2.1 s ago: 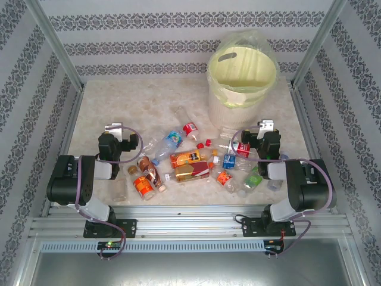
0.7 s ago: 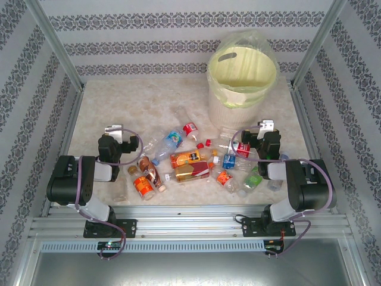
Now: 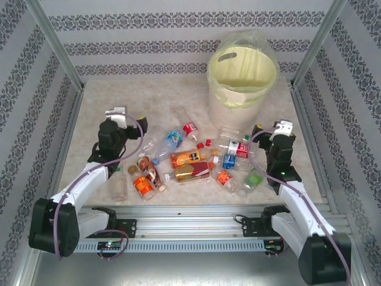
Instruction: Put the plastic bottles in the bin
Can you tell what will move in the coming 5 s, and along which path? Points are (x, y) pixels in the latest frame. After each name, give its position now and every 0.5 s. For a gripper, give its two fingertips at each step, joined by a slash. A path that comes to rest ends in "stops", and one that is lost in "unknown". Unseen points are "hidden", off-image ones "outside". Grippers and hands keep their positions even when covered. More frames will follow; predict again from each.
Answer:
clear bottle with white cap: hidden (277, 173) (277, 173) (276, 172) (276, 171) (278, 165) (284, 149) (285, 116) (280, 75) (261, 53) (247, 57)
robot's left gripper: (121, 117)/(142, 118) (167, 107)/(185, 113) (186, 130)/(198, 140) (188, 130)/(200, 142) (189, 130)/(201, 143) (186, 129)/(199, 142) (184, 121)/(198, 136) (182, 121)/(197, 136) (181, 122)/(196, 136) (181, 123)/(196, 137) (181, 125)/(196, 139)
robot's right gripper: (260, 126)/(283, 131) (271, 142)/(292, 154) (274, 156)/(293, 169) (271, 161)/(286, 173) (269, 161)/(281, 171) (273, 161)/(281, 168) (282, 146)/(289, 153) (284, 106)/(293, 111) (276, 69)/(285, 72) (253, 44)/(261, 46) (240, 56)/(249, 57)

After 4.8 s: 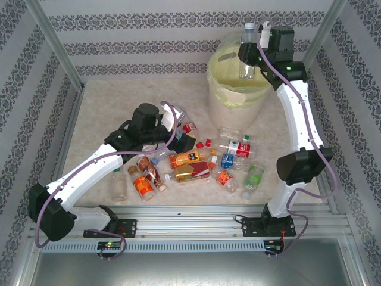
clear bottle with white cap: (248, 52) (245, 64) (241, 77) (238, 84) (238, 88) hidden hidden hidden hidden hidden hidden
robot's right gripper: (243, 49)/(251, 51) (240, 64)/(249, 66) (235, 80)/(244, 81) (234, 86)/(243, 87) (231, 88)/(243, 89) (233, 80)/(248, 82) (243, 70)/(259, 73) (250, 102)/(270, 108) (251, 150)/(269, 158) (247, 168)/(264, 176) (247, 172)/(263, 180)

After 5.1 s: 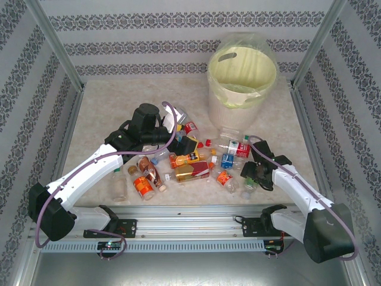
green-label bottle: (253, 179) (259, 163) (265, 147) (269, 125) (267, 87) (254, 64) (252, 58) hidden hidden hidden hidden
robot's left gripper: (185, 128)/(198, 142) (185, 128)/(198, 142) (185, 127)/(198, 142) (186, 123)/(199, 138) (182, 123)/(193, 142) (182, 121)/(193, 140) (180, 119)/(191, 138) stops
robot's right gripper: (247, 174)/(263, 181) (250, 171)/(261, 176) (260, 154)/(270, 159) (268, 116)/(280, 120) (265, 80)/(278, 82) (249, 58)/(261, 57) (245, 53)/(256, 53) (239, 66)/(249, 66) (235, 79)/(244, 79) (232, 83)/(246, 85) (236, 71)/(253, 72)

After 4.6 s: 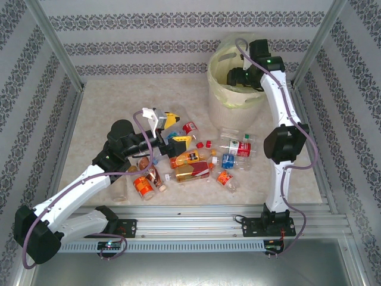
small bottle with orange cap and label: (224, 178) (224, 178) (224, 178) (224, 178) (224, 178) (224, 178) (224, 178) (223, 178) (221, 170) (221, 154) (228, 128)
robot's left gripper: (180, 119)/(191, 137) (180, 119)/(191, 137) (180, 120)/(191, 139) (181, 122)/(191, 141) (181, 123)/(192, 142) (182, 125)/(192, 144) (189, 130)/(195, 150) (192, 135)/(197, 154) (192, 136)/(198, 154) (188, 131)/(195, 151) (183, 126)/(192, 146)
robot's right gripper: (231, 81)/(247, 83) (238, 67)/(256, 69) (239, 87)/(259, 87) (230, 136)/(250, 136) (218, 172)/(234, 168) (217, 180)/(232, 175) (217, 182)/(232, 178) (218, 182)/(231, 179) (216, 177)/(227, 175) (214, 161)/(224, 159) (220, 137)/(230, 135)

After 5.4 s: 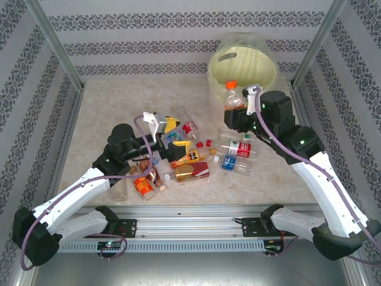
small bottle with orange cap and label: (235, 106) (249, 71) (250, 56) (248, 64) (242, 74) (239, 80) hidden hidden hidden hidden hidden
robot's left gripper: (180, 123)/(191, 142) (180, 122)/(191, 141) (175, 121)/(188, 138) (174, 120)/(187, 137) (176, 122)/(190, 139) (177, 123)/(190, 140) (177, 123)/(190, 140) (177, 125)/(190, 142) (177, 124)/(192, 139) (148, 145)/(170, 146) (129, 176)/(151, 169)
robot's right gripper: (227, 113)/(238, 111) (241, 75)/(253, 75) (244, 58)/(255, 58) (242, 70)/(252, 72) (237, 82)/(246, 83) (234, 84)/(247, 87) (235, 75)/(252, 79) (237, 79)/(256, 82) (222, 120)/(240, 116) (216, 152)/(231, 147) (217, 158)/(230, 152)

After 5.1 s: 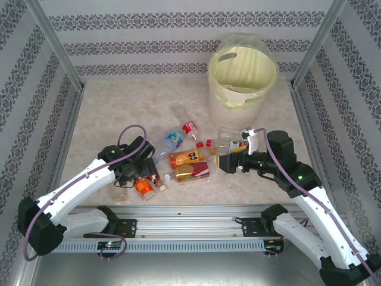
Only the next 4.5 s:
orange-label NFC bottle: (141, 184) (141, 184) (141, 184) (146, 169) (153, 145) (161, 120) (189, 93) (218, 65) (232, 55) (236, 58)
robot's left gripper: (130, 178)/(150, 171) (130, 190)/(148, 183) (136, 193)/(153, 187) (139, 193)/(152, 188) (136, 178)/(148, 174) (154, 133)/(166, 134) (198, 80)/(209, 84) (219, 66)/(229, 68) (227, 67)/(237, 67) (228, 68)/(240, 68)
robot's right gripper: (217, 158)/(231, 152) (217, 159)/(231, 153) (219, 161)/(233, 155) (220, 162)/(234, 156) (221, 162)/(236, 155) (230, 157)/(245, 148) (244, 154)/(262, 145) (249, 153)/(268, 146) stops

